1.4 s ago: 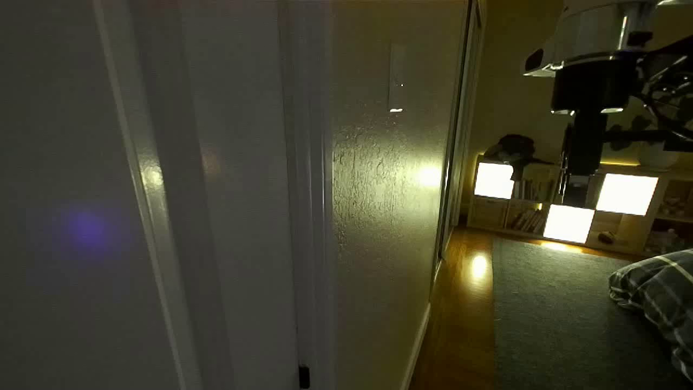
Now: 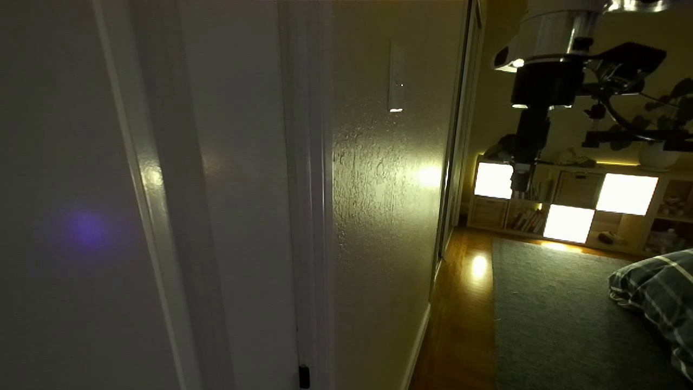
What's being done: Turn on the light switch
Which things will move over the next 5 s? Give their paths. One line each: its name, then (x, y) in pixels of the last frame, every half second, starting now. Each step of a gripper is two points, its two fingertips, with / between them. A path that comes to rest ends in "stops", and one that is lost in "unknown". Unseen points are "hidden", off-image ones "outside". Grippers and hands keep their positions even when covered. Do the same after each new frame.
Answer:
gripper: (522, 184)/(516, 192) (482, 159)/(474, 165) (476, 153)/(469, 160) (451, 149)/(442, 155) (426, 136)/(417, 142) (416, 125)/(413, 127) (410, 110)/(409, 110) (405, 103)/(405, 103) (402, 85)/(401, 85) (406, 78)/(405, 78) (414, 99)/(413, 99)

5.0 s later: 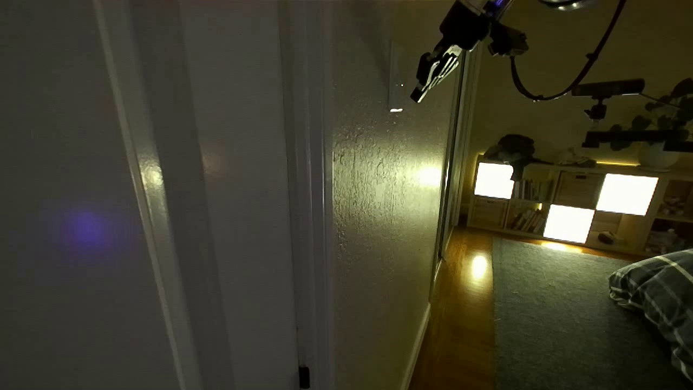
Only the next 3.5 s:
gripper: (414, 99)/(413, 99) (409, 99)/(408, 99) (407, 93)/(406, 93) (406, 89)/(405, 89) (406, 88)/(405, 88) (410, 60)/(409, 60) (433, 95)/(432, 95) (479, 143)/(478, 143)

